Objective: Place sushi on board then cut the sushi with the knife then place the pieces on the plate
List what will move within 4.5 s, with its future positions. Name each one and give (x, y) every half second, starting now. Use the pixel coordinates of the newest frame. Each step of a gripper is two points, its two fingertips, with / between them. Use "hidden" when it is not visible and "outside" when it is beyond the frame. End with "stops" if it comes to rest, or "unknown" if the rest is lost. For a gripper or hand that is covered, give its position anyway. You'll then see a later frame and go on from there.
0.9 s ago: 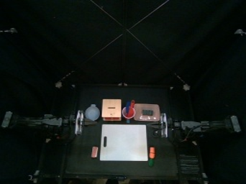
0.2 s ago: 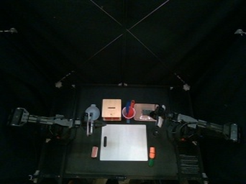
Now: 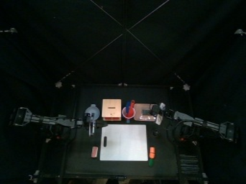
dark green sushi roll: (148, 113) (148, 113) (148, 113) (148, 112) (148, 112) (148, 112) (147, 111) (145, 114) (143, 121) (141, 125)
robot's right gripper: (148, 113)/(148, 113) (146, 114)/(147, 110) (147, 113)/(150, 106) (147, 115)/(148, 108) (146, 116)/(148, 109) (146, 116)/(147, 109) (146, 115)/(147, 110) (144, 115)/(147, 111) (141, 123)/(146, 119) (136, 131)/(142, 129)

